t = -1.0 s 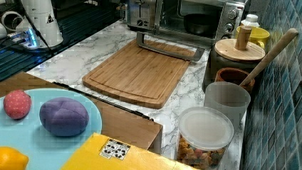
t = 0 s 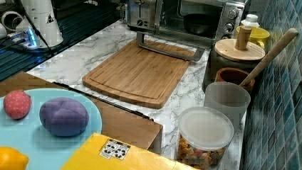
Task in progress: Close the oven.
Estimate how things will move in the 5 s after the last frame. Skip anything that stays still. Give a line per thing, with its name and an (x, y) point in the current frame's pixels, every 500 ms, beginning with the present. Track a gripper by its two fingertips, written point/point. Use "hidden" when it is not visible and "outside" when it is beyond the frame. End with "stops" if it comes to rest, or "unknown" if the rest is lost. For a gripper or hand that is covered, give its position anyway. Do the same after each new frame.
toaster oven glass door: (174, 42) (174, 42) (174, 42) (174, 42) (174, 42) (174, 42) (174, 42) (174, 41) (176, 35) (179, 30) (182, 25)
robot gripper: outside outside (155, 30)/(161, 30) (153, 44)/(164, 45) (154, 46)/(165, 47) (154, 46)/(165, 46) (154, 47)/(164, 47) (155, 48)/(163, 49) (159, 38)/(167, 39) (166, 30)/(172, 31) (173, 23)/(177, 23)

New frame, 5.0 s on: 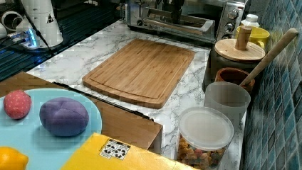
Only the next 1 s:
toaster oven glass door: (182, 25) (185, 22) (188, 20)

